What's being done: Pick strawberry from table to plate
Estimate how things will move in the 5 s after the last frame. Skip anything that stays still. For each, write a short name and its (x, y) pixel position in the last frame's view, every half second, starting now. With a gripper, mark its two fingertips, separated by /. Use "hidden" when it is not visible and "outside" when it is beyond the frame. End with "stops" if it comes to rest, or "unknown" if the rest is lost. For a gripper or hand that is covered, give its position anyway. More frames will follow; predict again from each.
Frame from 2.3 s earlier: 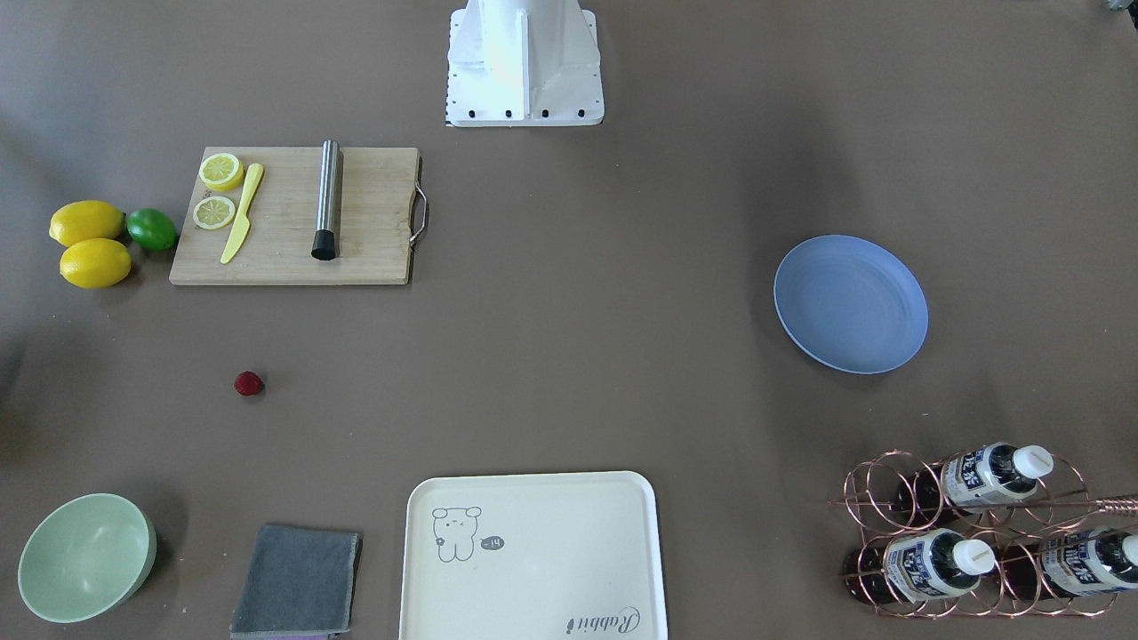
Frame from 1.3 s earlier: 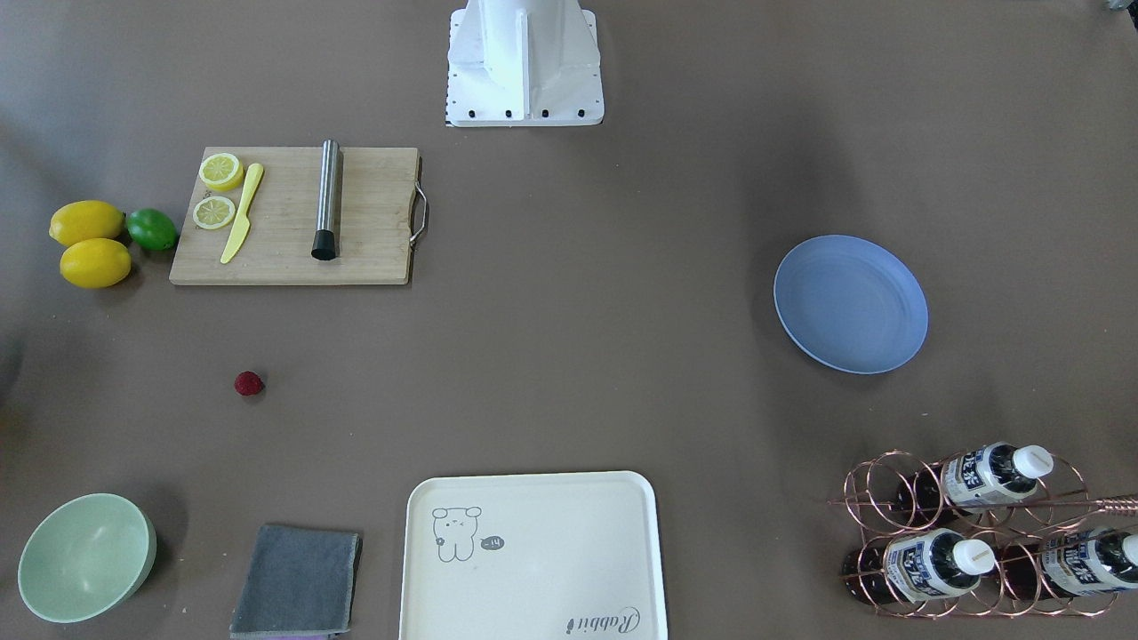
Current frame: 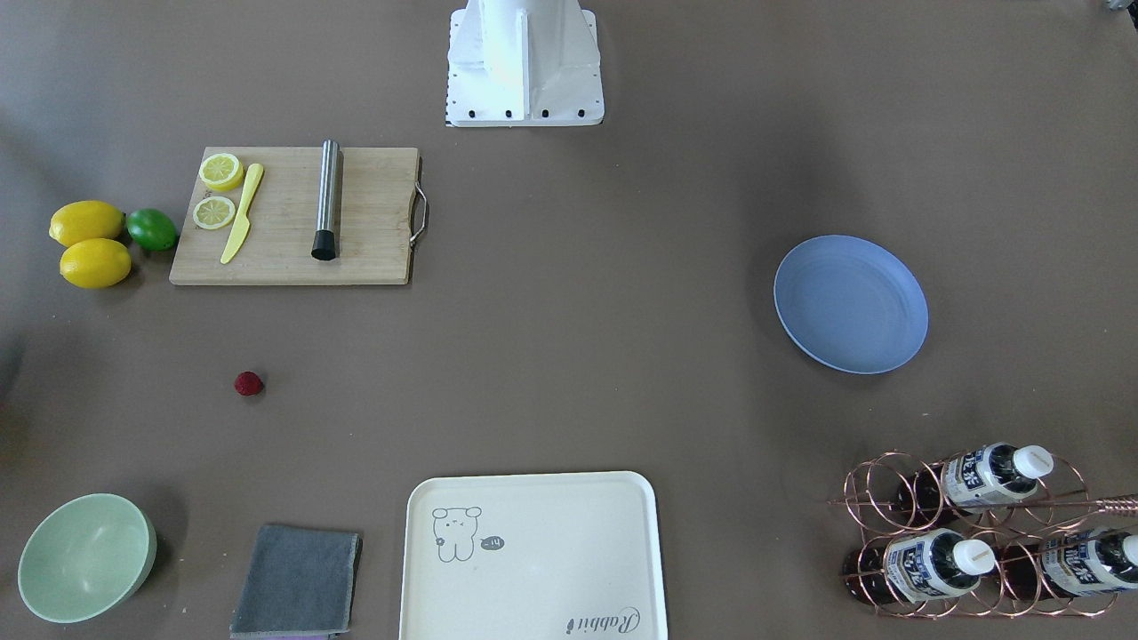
blue plate: (850, 304) (850, 304) (850, 304) (850, 304) (850, 304) (850, 304) (850, 304) (850, 304) (821, 313) (785, 324) (727, 322)
robot's left gripper: outside outside outside/(1112, 256) (1115, 312)/(1052, 294) (1027, 332)/(970, 320) (990, 333)/(937, 323) (954, 335)/(903, 325) (939, 336)/(901, 327) (906, 331)/(902, 330) (901, 327)/(899, 327) (807, 338)/(804, 337)
robot's right gripper: outside outside outside outside (16, 296)/outside (34, 300)/outside stops

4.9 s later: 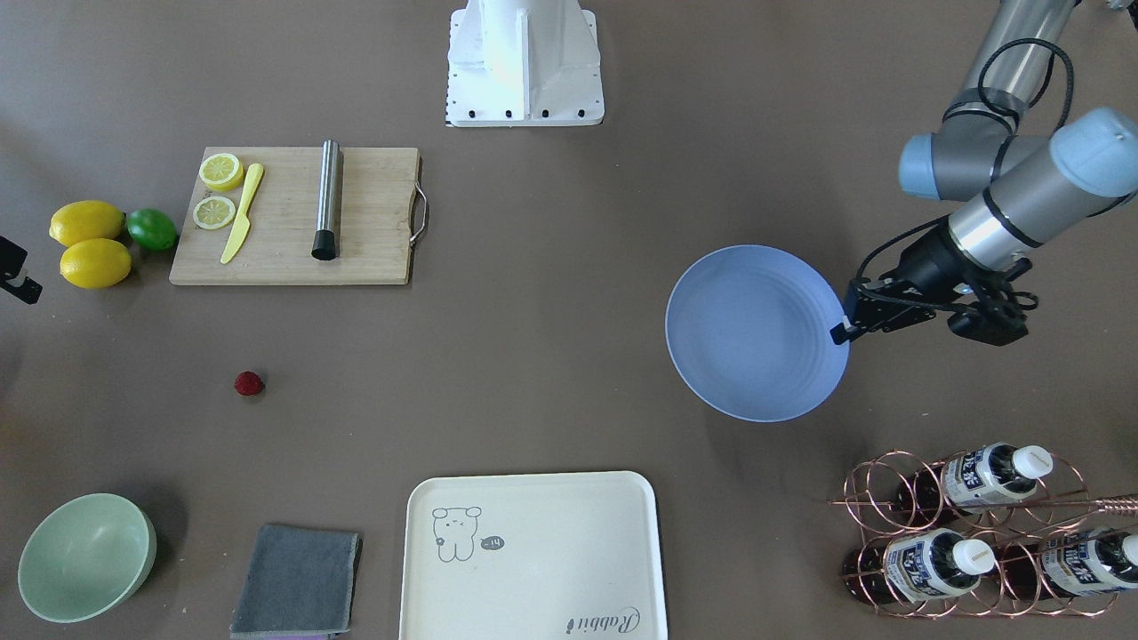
blue plate: (757, 332) (624, 285) (548, 263) (517, 260) stops
red strawberry: (249, 382) (249, 382) (249, 382) (249, 382) (249, 382) (249, 382) (246, 382) (244, 382) (266, 382) (289, 382) (327, 367)
robot's left gripper: (841, 339)/(839, 339) (692, 293)/(690, 292) (602, 258)/(599, 257) (583, 259)/(581, 258) (607, 273)/(582, 270) (632, 278)/(578, 269) (634, 281)/(579, 269) (639, 284)/(584, 273) (649, 292)/(594, 281) (713, 341)/(650, 325) (814, 388)/(742, 370)
robot's right gripper: (37, 300)/outside (121, 314)/(45, 324) (191, 365)/(115, 370) (229, 390)/(158, 394) (244, 388)/(174, 392) (264, 380)/(196, 385) (269, 382)/(202, 386) (257, 390)/(223, 392) (242, 399)/(218, 400) (255, 400)/(231, 402) (342, 383)/(318, 385)

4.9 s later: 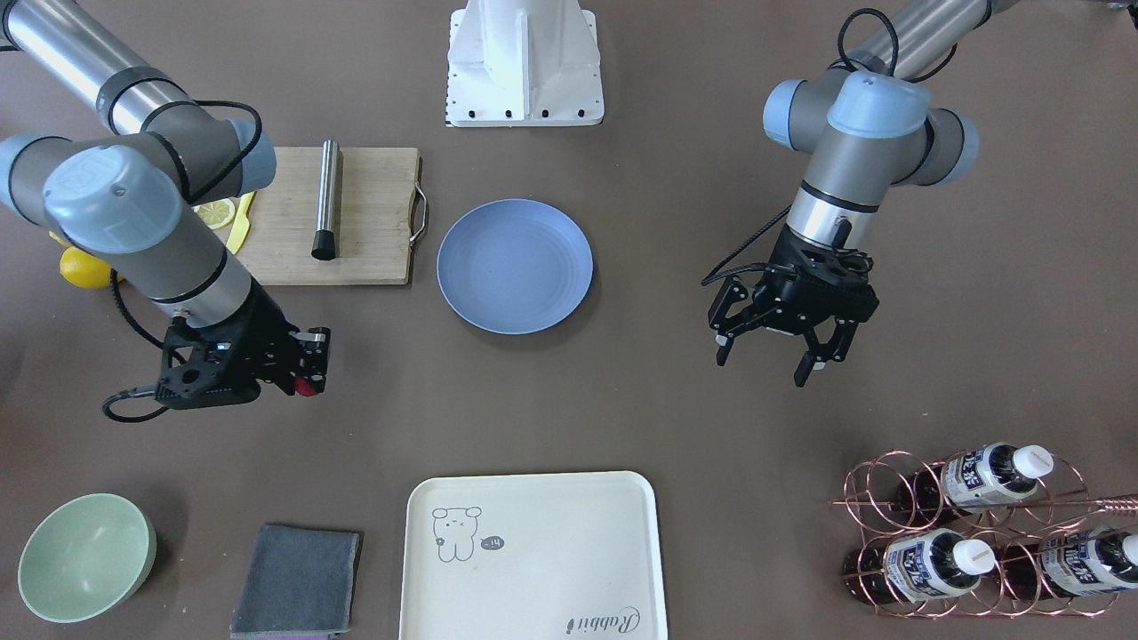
red strawberry: (306, 382) (402, 313) (499, 244) (510, 265) stops
robot's left gripper: (792, 381)/(721, 362) (925, 386)/(852, 366) (1022, 358)/(949, 340) (1090, 343)/(1014, 327) (1120, 341)/(1042, 324) (1121, 342)/(1043, 324) (1136, 337)/(1057, 319) outside outside outside outside
robot's right gripper: (318, 389)/(294, 392) (436, 327)/(412, 329) (510, 251)/(488, 253) (521, 273)/(500, 274) (524, 273)/(504, 275) (539, 265)/(490, 270) (518, 249)/(453, 254) (309, 266)/(228, 272) outside outside outside

